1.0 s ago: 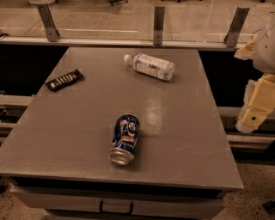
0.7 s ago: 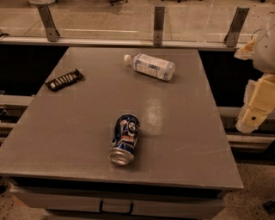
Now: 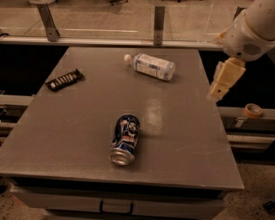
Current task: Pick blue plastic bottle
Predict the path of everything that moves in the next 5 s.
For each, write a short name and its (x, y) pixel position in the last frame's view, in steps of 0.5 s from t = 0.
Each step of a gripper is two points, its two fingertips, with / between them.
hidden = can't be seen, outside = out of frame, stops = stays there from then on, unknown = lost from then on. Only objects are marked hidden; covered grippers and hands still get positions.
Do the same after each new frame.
clear plastic bottle with blue label: (151, 67) (151, 67) (150, 66) (147, 64) (140, 58) (131, 63) (125, 66) stops
robot gripper: (211, 100)/(214, 40) (184, 83)/(192, 37) (168, 80)/(179, 43) (159, 79)/(169, 51) (155, 79)/(161, 57) (154, 75)/(155, 68) (155, 67)/(153, 64) (160, 61)/(157, 58) (165, 58)/(162, 54) (161, 60)/(159, 55) (152, 63)/(150, 53)

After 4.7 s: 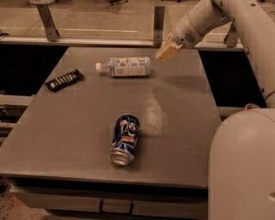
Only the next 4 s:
clear plastic bottle with blue label: (125, 67) (125, 67) (125, 67) (125, 67) (125, 67) (125, 67) (125, 67) (127, 63) (131, 50)
robot gripper: (159, 61)/(156, 56) (149, 64)/(147, 52) (142, 71)/(143, 40) (135, 76)/(139, 38) (131, 79)/(136, 44) (130, 79)/(133, 55) (132, 77)/(132, 59) (135, 73)/(135, 54) (141, 63)/(141, 40)

